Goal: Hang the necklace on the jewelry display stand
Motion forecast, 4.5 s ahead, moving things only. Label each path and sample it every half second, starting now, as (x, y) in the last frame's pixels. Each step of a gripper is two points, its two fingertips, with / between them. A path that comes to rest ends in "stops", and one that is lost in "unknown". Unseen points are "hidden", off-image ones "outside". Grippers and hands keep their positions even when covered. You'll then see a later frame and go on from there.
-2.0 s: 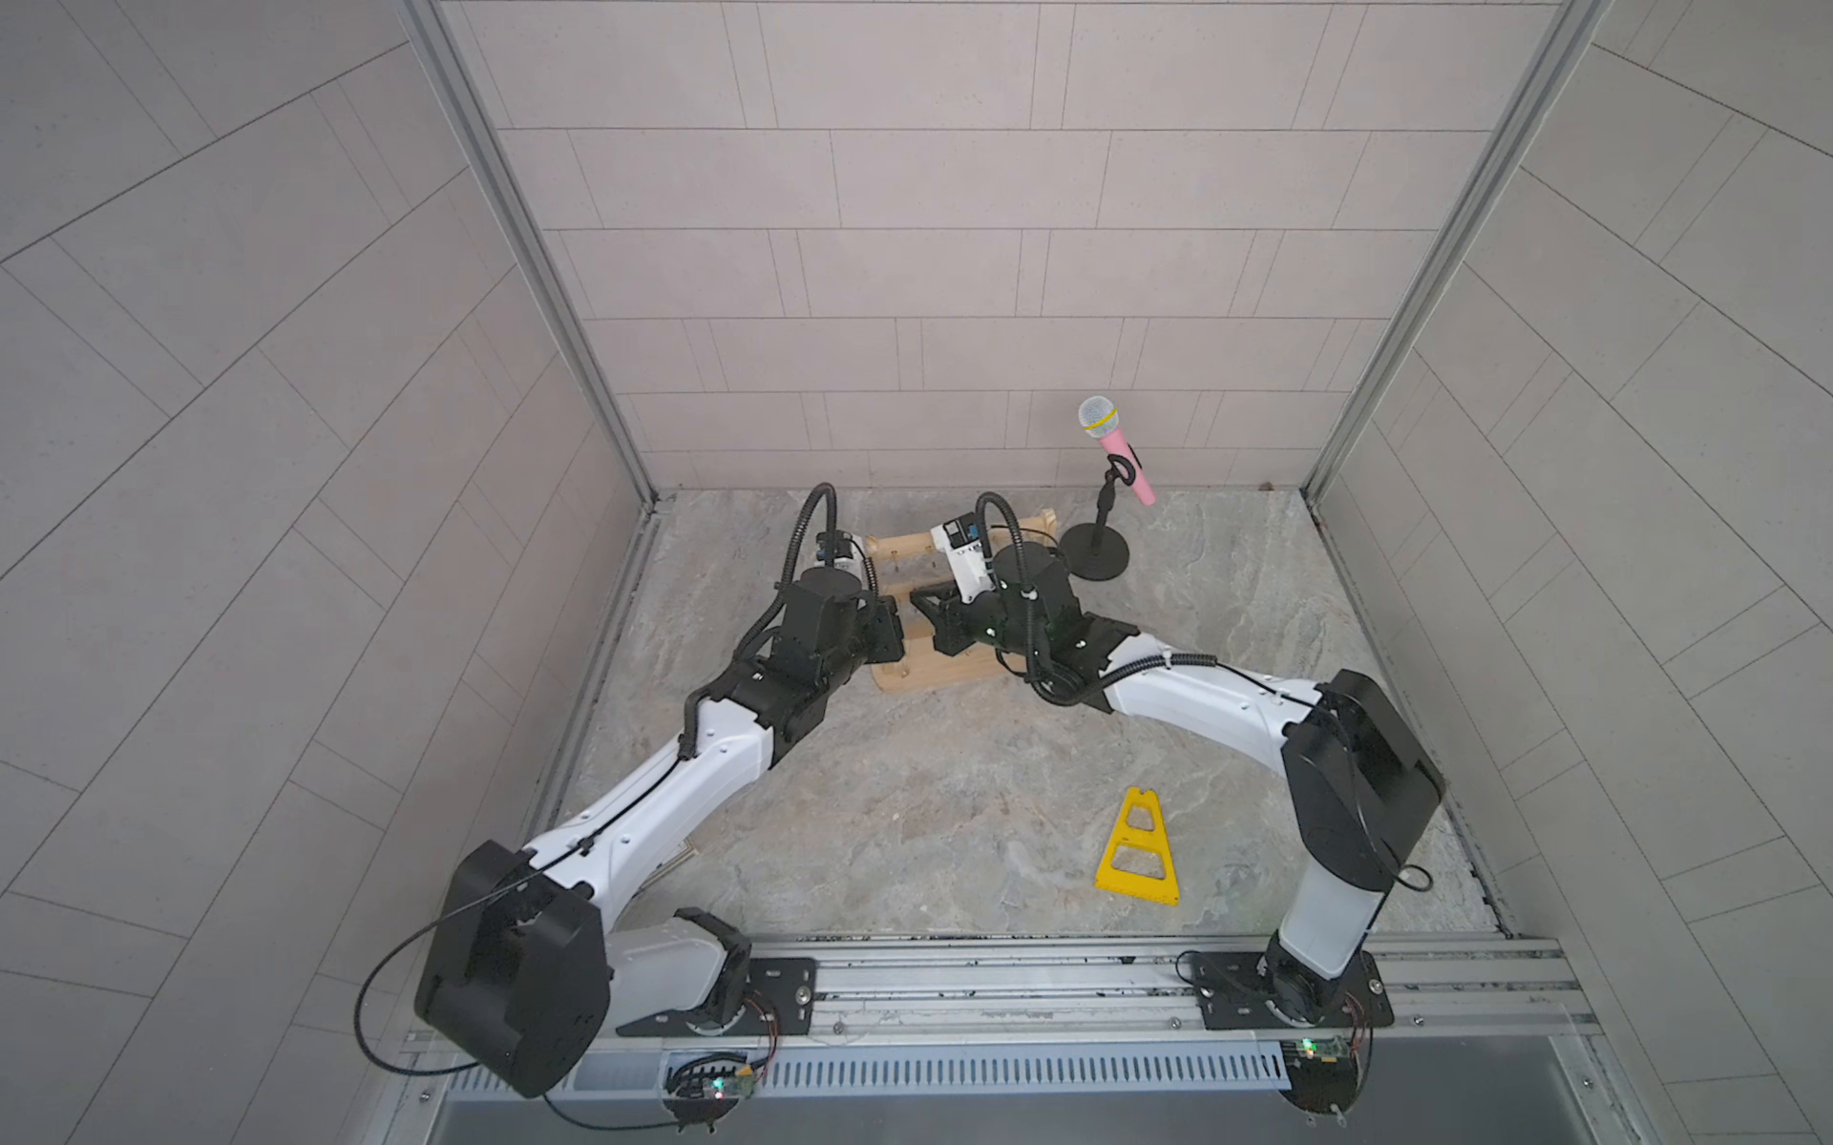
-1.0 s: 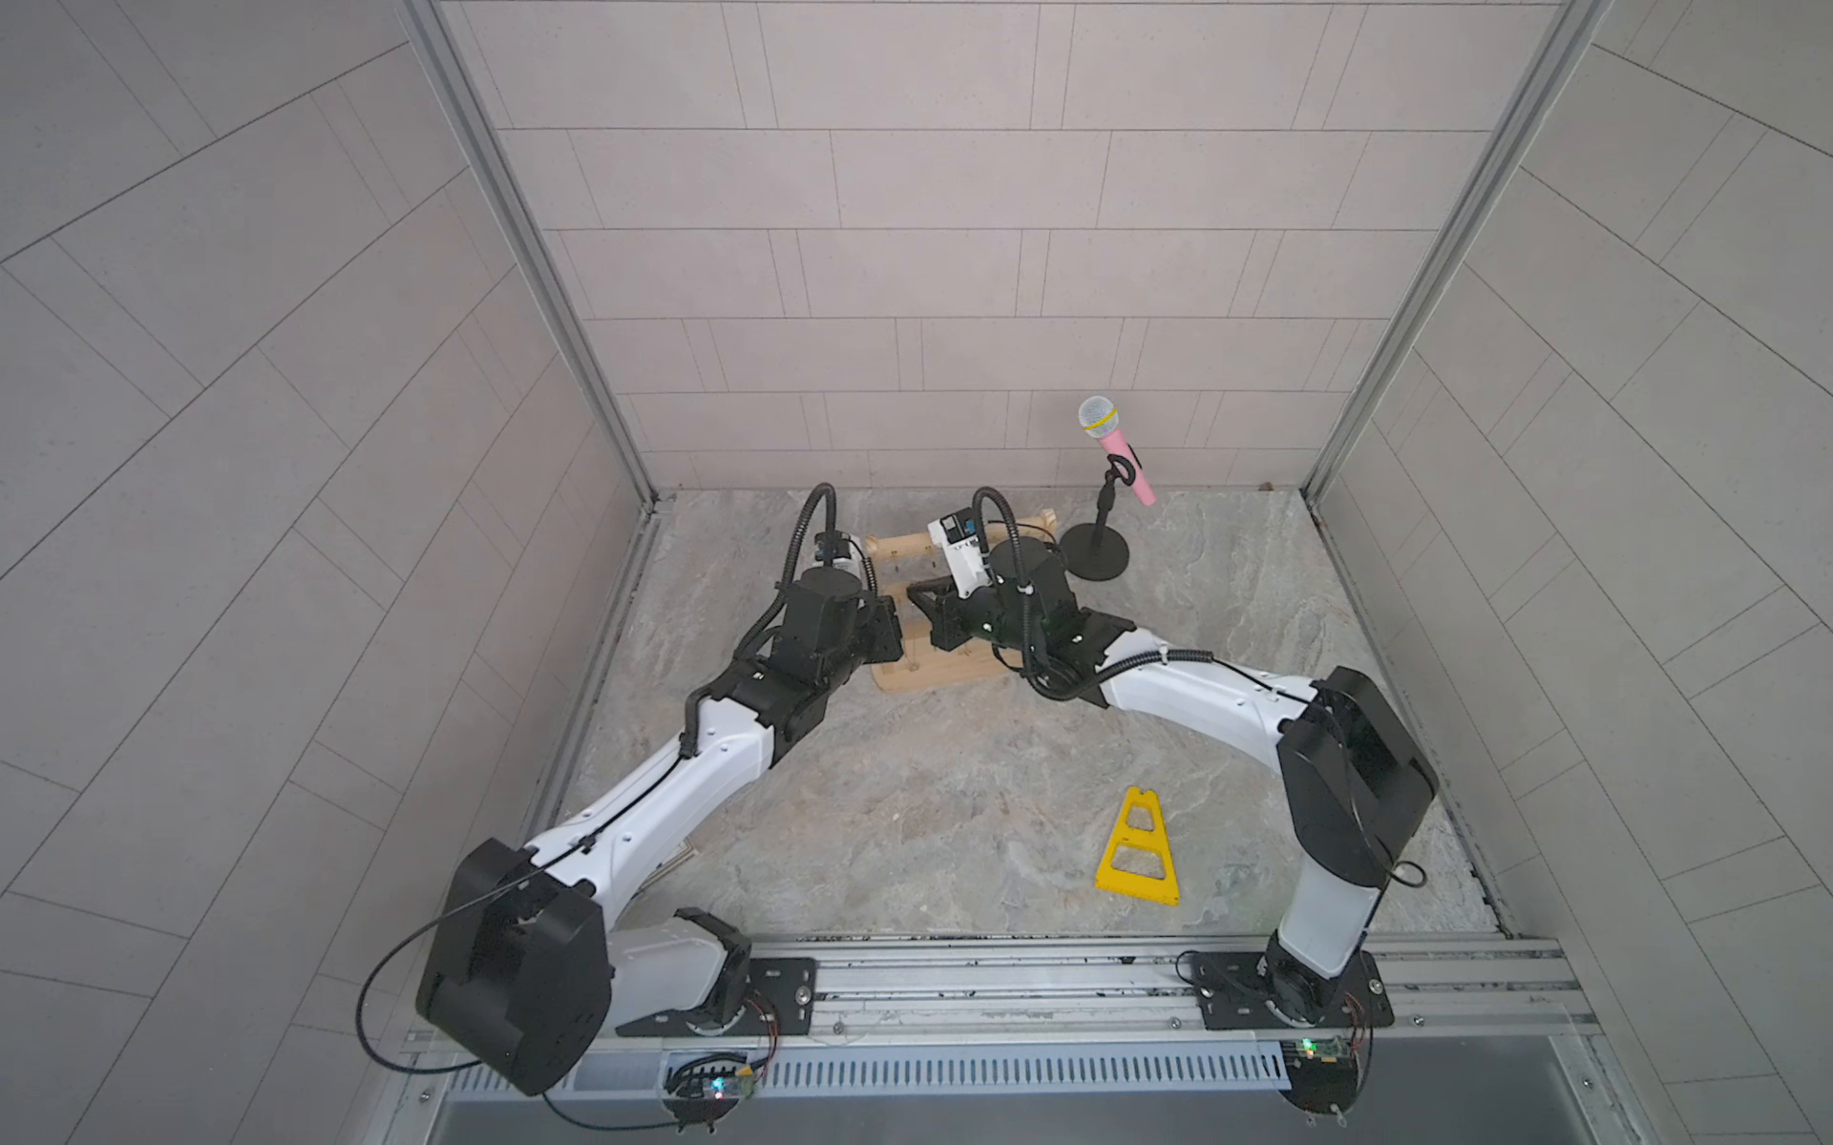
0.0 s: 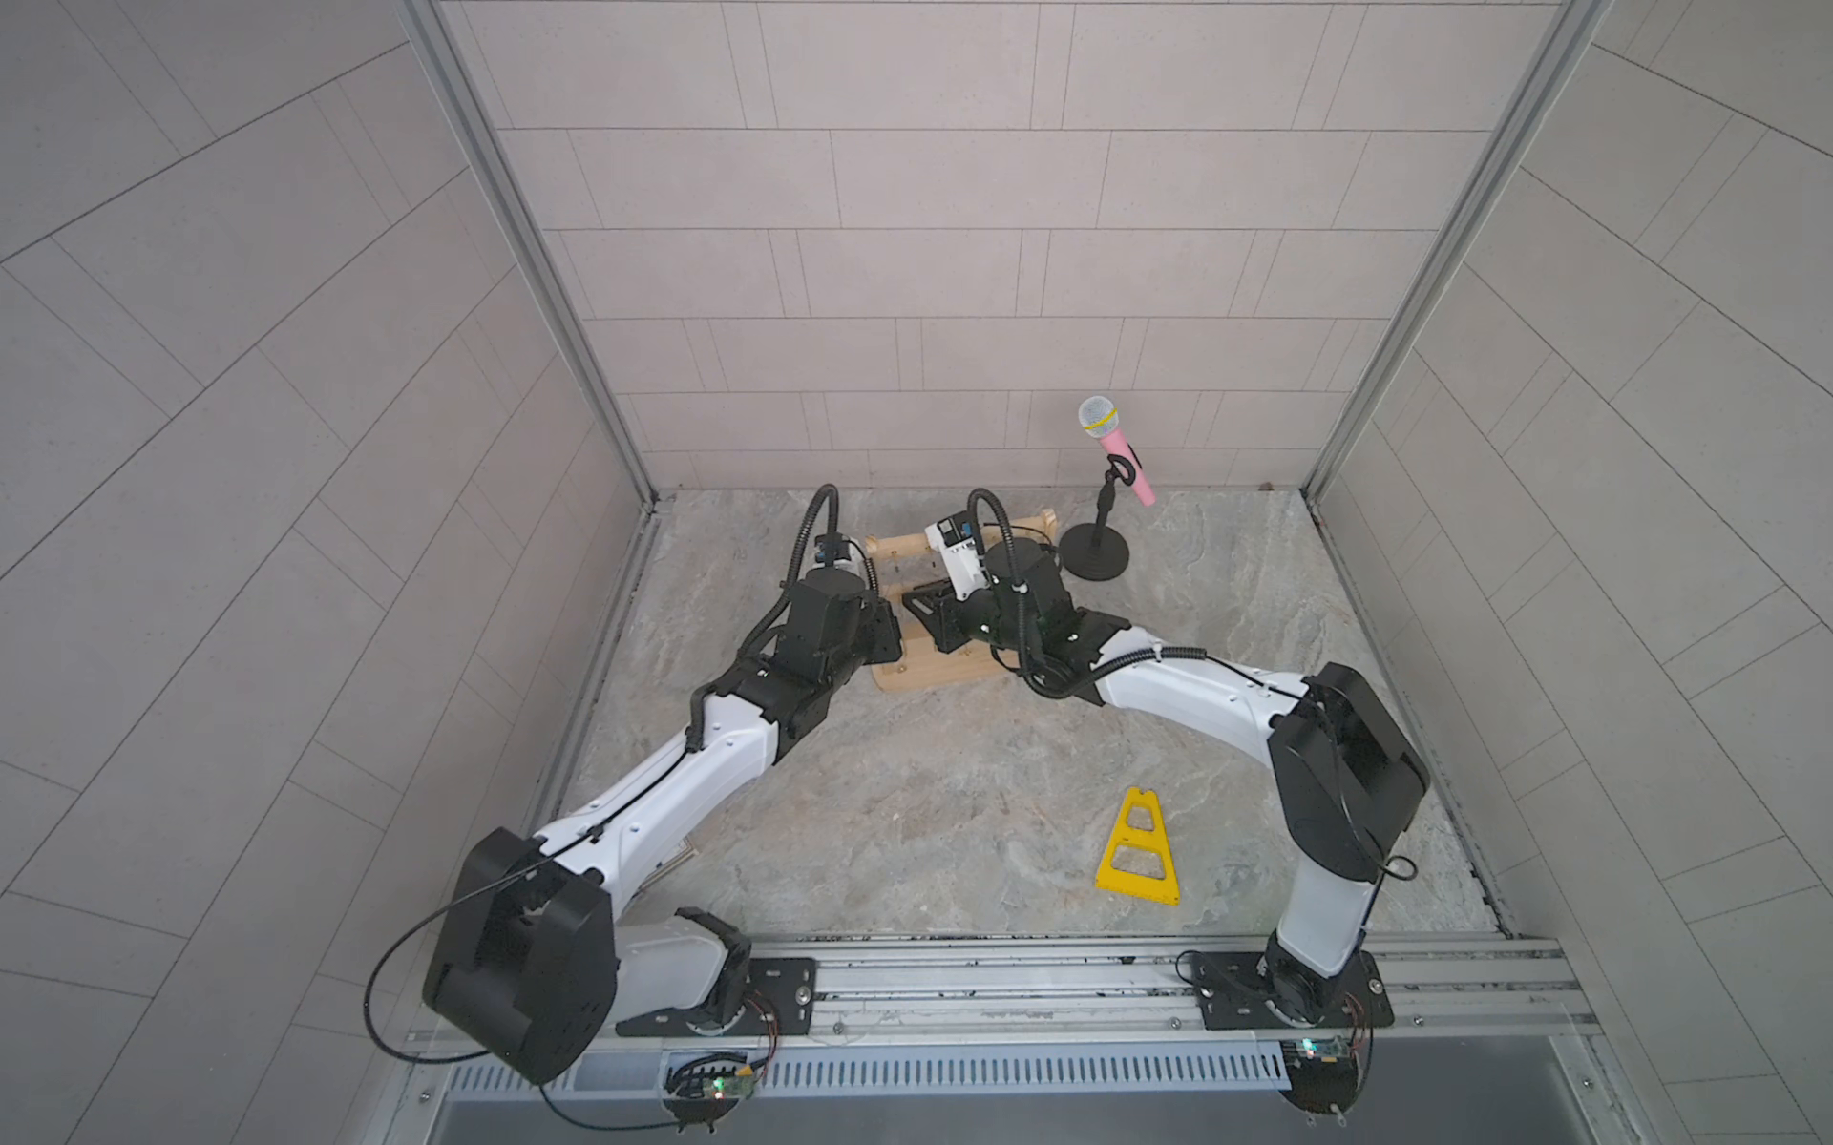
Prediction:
left gripper: (882, 604)/(891, 604) (874, 601)/(894, 604) (857, 603)/(878, 606) (830, 607)/(852, 608) (790, 609)/(813, 608) (781, 633)/(804, 633) stops
right gripper: (899, 601)/(911, 587) (899, 601)/(911, 587) (950, 610)/(963, 597) (1035, 626)/(1050, 614) (1149, 635)/(1167, 628) (1192, 653)/(1212, 653) (1191, 642)/(1212, 650) stops

